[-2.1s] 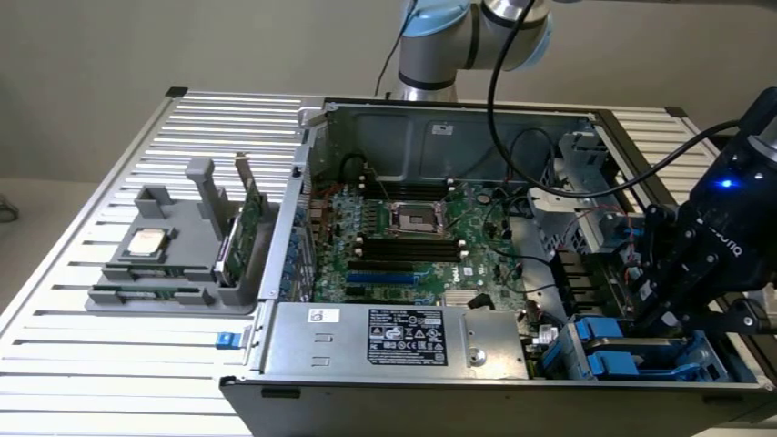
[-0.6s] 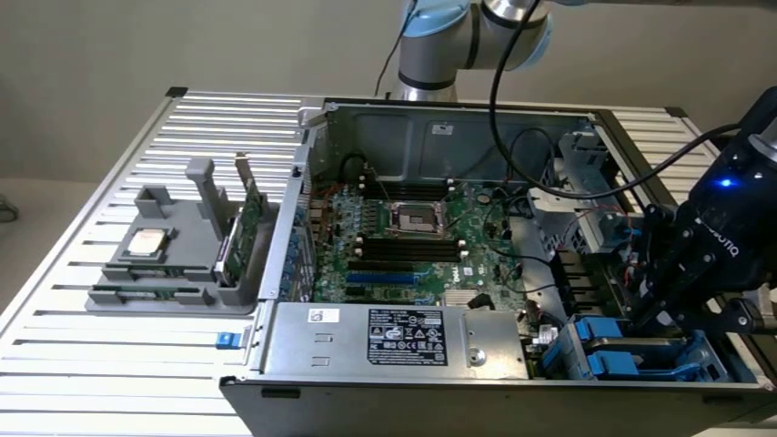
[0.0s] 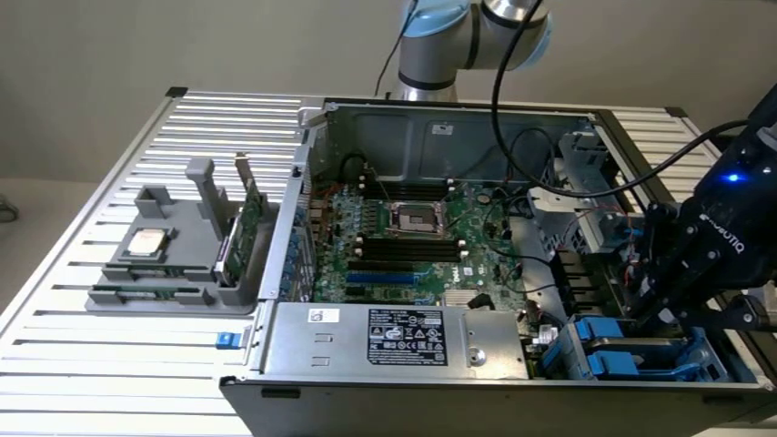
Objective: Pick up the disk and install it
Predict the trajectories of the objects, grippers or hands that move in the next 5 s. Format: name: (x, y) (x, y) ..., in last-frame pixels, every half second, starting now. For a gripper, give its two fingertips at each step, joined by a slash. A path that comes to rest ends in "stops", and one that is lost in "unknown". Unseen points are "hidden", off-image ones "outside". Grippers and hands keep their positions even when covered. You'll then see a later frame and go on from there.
gripper: (647, 325)/(643, 318) (652, 320)/(648, 314) (651, 317)/(647, 311) (651, 315)/(647, 308) (653, 321)/(641, 300) (658, 318)/(643, 291) (668, 320)/(653, 293) (672, 323)/(655, 295) (677, 325)/(661, 297) (679, 326)/(663, 297) (685, 324)/(669, 295)

